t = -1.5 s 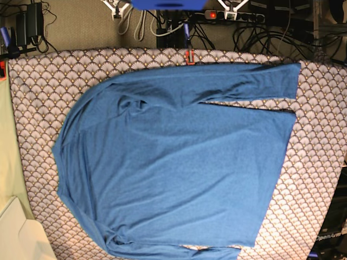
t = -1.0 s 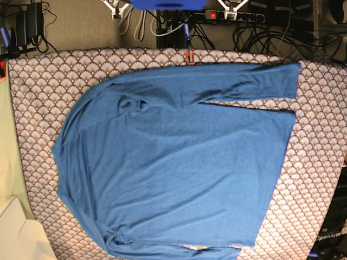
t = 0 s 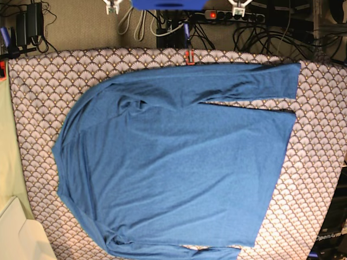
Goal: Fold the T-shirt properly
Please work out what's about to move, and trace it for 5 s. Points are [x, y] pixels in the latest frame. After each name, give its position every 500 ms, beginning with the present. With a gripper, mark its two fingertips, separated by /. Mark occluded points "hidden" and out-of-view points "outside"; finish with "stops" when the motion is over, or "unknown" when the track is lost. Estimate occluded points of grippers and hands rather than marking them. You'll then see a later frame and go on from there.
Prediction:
robot's left gripper: outside [235, 2]/[234, 2] [244, 23]/[243, 23] [244, 31]/[235, 30] [273, 44]/[264, 43] [300, 59]/[290, 59] [301, 64]/[292, 65] [301, 65]/[290, 67] [304, 65]/[294, 68] [300, 62]/[291, 66] [304, 63]/[295, 67]
robot's right gripper: outside [113, 2]/[113, 2] [99, 27]/[98, 27] [93, 53]/[85, 55] [96, 62]/[87, 63] [98, 68]/[88, 68] [100, 66]/[86, 67] [99, 66]/[86, 68] [100, 66]/[87, 67] stops

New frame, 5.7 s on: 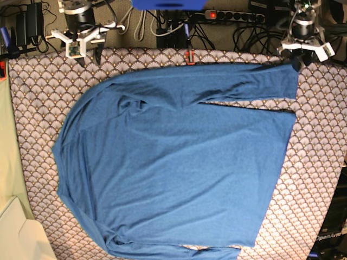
blue long-sleeved T-shirt: [174, 160] [174, 160] [174, 160] [174, 160] [174, 160] [174, 160] [174, 160] [174, 160] [173, 163] [172, 166] [171, 169]
robot's left gripper: [304, 67]/[296, 72] [301, 67]/[293, 72] [301, 68]/[293, 72] [298, 69]/[297, 69] [297, 70]/[296, 70] [296, 73]/[295, 73] [296, 73]/[295, 74] [297, 78]/[296, 79] [298, 82]/[297, 82] [302, 103]/[301, 104] [302, 130]/[301, 130]
robot's right gripper: [100, 64]/[87, 65] [99, 64]/[86, 65] [99, 64]/[86, 65] [100, 64]/[87, 65] [107, 68]/[94, 71] [105, 90]/[93, 92] [103, 87]/[92, 89] [104, 88]/[92, 90] [98, 90]/[97, 90] [97, 97]/[96, 97] [95, 118]/[94, 118]

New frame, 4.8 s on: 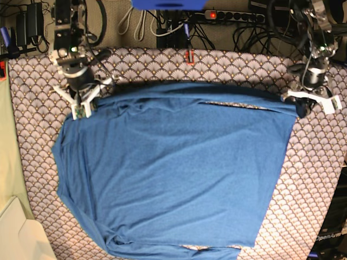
robot's left gripper: [300, 118]/[299, 118] [302, 141]/[301, 142] [302, 141]/[301, 141] [307, 143]/[306, 144] [306, 144]/[305, 144] [303, 140]/[302, 141] [302, 137]/[301, 138] [310, 127]/[309, 128] [303, 131]/[302, 131] [298, 139]/[298, 139] [286, 150]/[284, 150]
robot's right gripper: [96, 107]/[95, 108] [94, 128]/[94, 128] [96, 138]/[95, 138] [96, 145]/[95, 145] [97, 141]/[96, 141] stops

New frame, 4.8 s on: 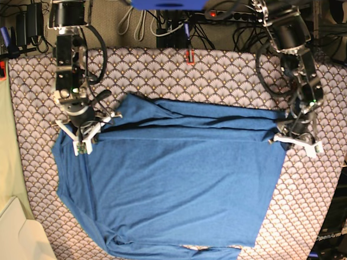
robot's left gripper: [286, 148]/[285, 149] [281, 144]/[280, 144] [282, 144]/[281, 145] [289, 140]/[273, 148] [304, 141]/[278, 152] [298, 121]/[274, 131] [296, 123]/[272, 134] [293, 123]/[269, 135] [287, 126]/[275, 132] [282, 128]/[278, 130] [281, 128]/[280, 128]
robot's right gripper: [97, 140]/[96, 140] [97, 137]/[97, 137] [97, 137]/[97, 137] [97, 137]/[97, 137] [97, 137]/[96, 137] [97, 137]/[97, 137] [98, 133]/[97, 133] [97, 133]/[96, 134] [96, 135]/[95, 135] [100, 133]/[90, 134] [110, 117]/[101, 118]

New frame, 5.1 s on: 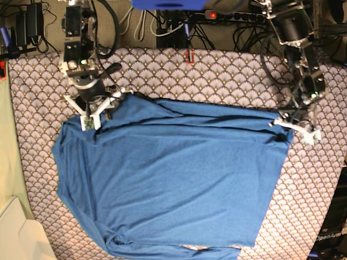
blue long-sleeved T-shirt: [169, 173] [169, 173] [169, 173] [169, 173] [169, 173] [169, 174] [170, 171] [171, 166] [173, 159] [174, 152] [175, 150]
robot's left gripper: [284, 129]/[283, 129] [285, 129]/[284, 129] [284, 129]/[283, 130] [284, 129]/[283, 130] [284, 129]/[283, 130] [284, 125]/[283, 126] [289, 123]/[288, 123] [288, 112]/[287, 113] [290, 104]/[289, 104] [289, 92]/[288, 92] [291, 86]/[290, 86]
robot's right gripper: [112, 117]/[103, 118] [126, 114]/[117, 115] [130, 106]/[115, 108] [135, 107]/[120, 109] [137, 104]/[122, 106] [129, 103]/[128, 104] [122, 103]/[121, 103] [119, 90]/[118, 90] [117, 83]/[116, 84] [115, 67]/[114, 67] [115, 66]/[114, 66]

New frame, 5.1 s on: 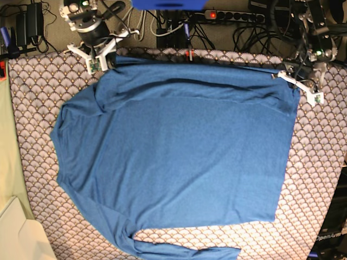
blue long-sleeved T-shirt: [175, 150] [174, 154] [172, 165] [170, 171] stops
robot's left gripper: [291, 86]/[290, 86] [293, 96]/[292, 96] [295, 114]/[294, 114] [294, 131]/[293, 132] [291, 141]/[290, 141] [292, 151]/[291, 152] [289, 149]/[288, 149] [293, 151]/[285, 155] [300, 152]/[292, 156] [311, 128]/[291, 137] [302, 125]/[278, 138]
robot's right gripper: [115, 66]/[114, 66] [114, 82]/[113, 83] [111, 109]/[110, 109] [110, 129]/[109, 129] [110, 138]/[109, 139] [117, 145]/[116, 145] [117, 148]/[116, 148] [116, 150]/[115, 150] [123, 149]/[106, 153] [107, 141]/[90, 144] [104, 138]/[86, 142]

